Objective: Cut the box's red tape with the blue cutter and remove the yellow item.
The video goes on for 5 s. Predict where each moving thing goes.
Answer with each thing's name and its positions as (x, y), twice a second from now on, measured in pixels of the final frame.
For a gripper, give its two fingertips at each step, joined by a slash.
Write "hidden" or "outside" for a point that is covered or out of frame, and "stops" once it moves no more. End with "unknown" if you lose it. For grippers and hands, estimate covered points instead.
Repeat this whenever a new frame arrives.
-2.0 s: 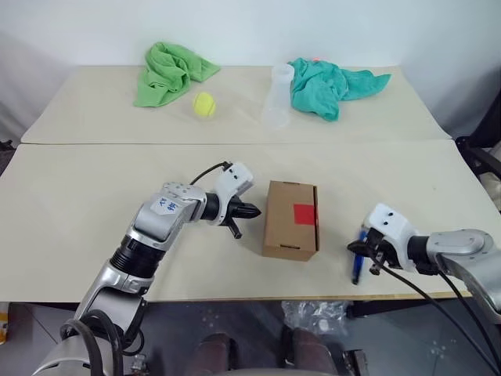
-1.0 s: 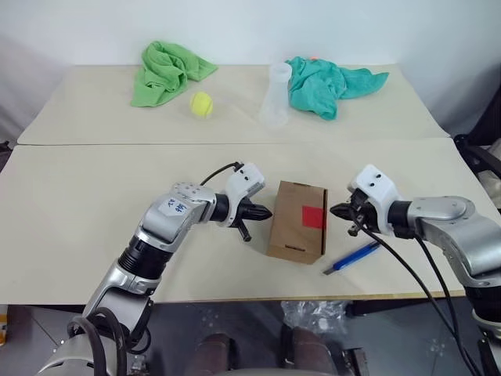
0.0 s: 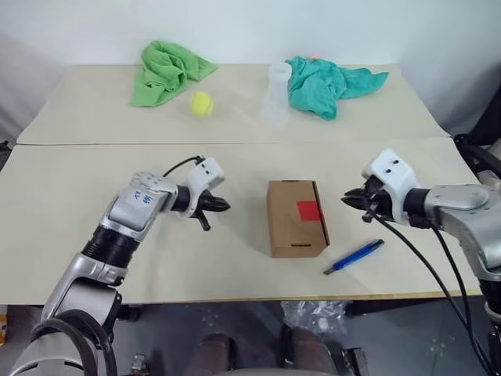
cardboard box with red tape: (297, 219) (297, 219) (298, 219) (304, 220) (306, 221) (305, 220) (306, 220) (302, 221) (302, 221) (308, 214) (311, 203)
left gripper: (230, 208)/(229, 205) (278, 172)/(277, 169) (291, 201)/(289, 198) (288, 209)/(287, 206) (286, 217)/(285, 214) (277, 217)/(276, 214) (277, 217)/(276, 214) (280, 216)/(279, 213) (282, 216)/(281, 213) (280, 213)/(280, 210) (277, 208)/(276, 205)
right gripper: (341, 199)/(344, 193) (319, 212)/(344, 190) (318, 217)/(347, 198) (330, 226)/(357, 205) (338, 242)/(361, 218) (331, 244)/(353, 223) (325, 238)/(346, 226) (317, 231)/(325, 225) (316, 229)/(318, 225) (324, 221)/(326, 217) (328, 204)/(330, 201)

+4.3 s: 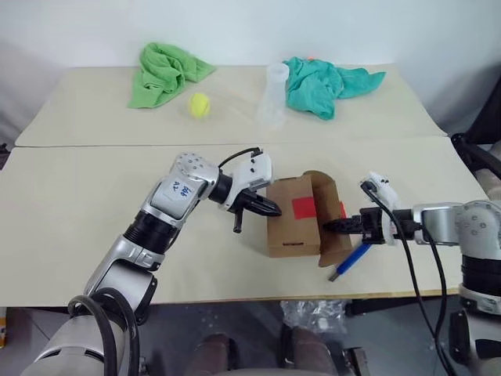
cardboard box with red tape: (307, 218) (310, 207) (312, 197) (316, 189) (321, 187) (325, 186) (326, 198) (317, 219) (309, 223) (311, 220) (313, 217)
yellow and white plush toy: hidden hidden hidden hidden hidden hidden (293, 207) (288, 221) (286, 224) (295, 221) (305, 218)
left gripper: (282, 215)/(281, 211) (278, 210)/(277, 207) (275, 205)/(274, 202) (263, 184)/(261, 182) (273, 188)/(272, 185) (283, 191)/(282, 188) (273, 203)/(272, 200) (264, 214)/(263, 211) (268, 208)/(268, 205) (284, 201)/(283, 198) (299, 193)/(298, 190)
right gripper: (322, 227)/(324, 224) (326, 211)/(328, 208) (331, 194)/(332, 191) (338, 179)/(340, 176) (343, 179)/(345, 176) (349, 179)/(350, 176) (361, 195)/(362, 192) (353, 223)/(355, 220) (343, 227)/(345, 224) (342, 221)/(344, 218) (341, 216)/(343, 213)

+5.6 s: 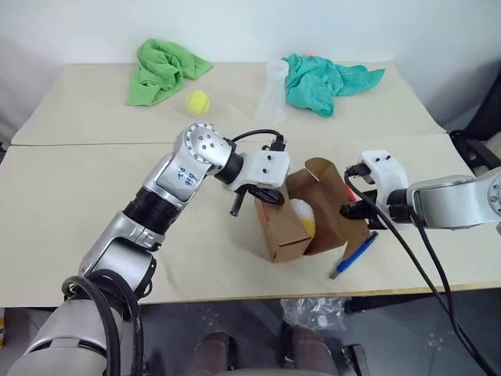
cardboard box with red tape: (311, 212) (309, 206) (319, 198) (325, 190) (324, 190) (323, 190) (326, 173) (328, 177) (328, 192) (327, 199) (327, 201)
yellow and white plush toy: (300, 220) (284, 216) (296, 210) hidden hidden (303, 204) (297, 199) (295, 197) (296, 201) (295, 206) (291, 209)
left gripper: (284, 203)/(283, 200) (264, 208)/(264, 205) (267, 200)/(266, 197) (286, 169)/(284, 166) (290, 179)/(289, 176) (294, 188)/(294, 185) (281, 203)/(280, 200) (276, 211)/(275, 208) (278, 213)/(278, 209) (273, 209)/(273, 205) (263, 200)/(262, 197)
right gripper: (339, 211)/(341, 208) (345, 201)/(348, 197) (351, 197)/(352, 194) (352, 195)/(354, 192) (351, 192)/(353, 189) (350, 190)/(352, 186) (353, 157)/(355, 154) (360, 168)/(362, 165) (356, 196)/(358, 192) (357, 200)/(367, 190) (367, 197)/(389, 175)

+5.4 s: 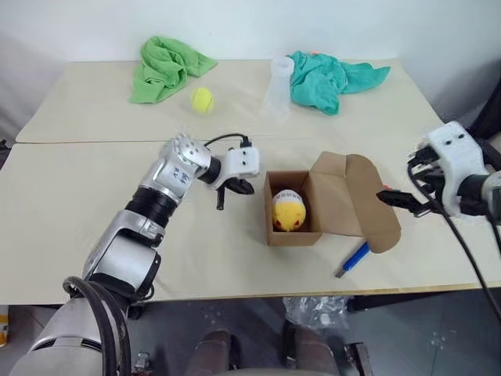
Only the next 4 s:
cardboard box with red tape: (327, 203) (332, 204) (331, 210) (330, 217) (328, 215) (325, 214) (321, 214) (322, 214) (317, 213)
yellow and white plush toy: (289, 211) (292, 211) (292, 211) (285, 201) (248, 167) (210, 132) (139, 160) (132, 165) (135, 170)
left gripper: (254, 193)/(254, 190) (285, 192)/(289, 169) (289, 226)/(303, 200) (282, 221)/(294, 201) (246, 187)/(259, 165) (211, 153)/(224, 129) (150, 171)/(157, 156) (168, 169)/(172, 162) (209, 206)/(203, 183)
right gripper: (376, 195)/(407, 164) (379, 203)/(411, 172) (385, 214)/(423, 181) (386, 220)/(423, 186) (392, 214)/(420, 178) (398, 209)/(417, 169) (381, 191)/(392, 152) (372, 190)/(381, 154) (398, 220)/(413, 187)

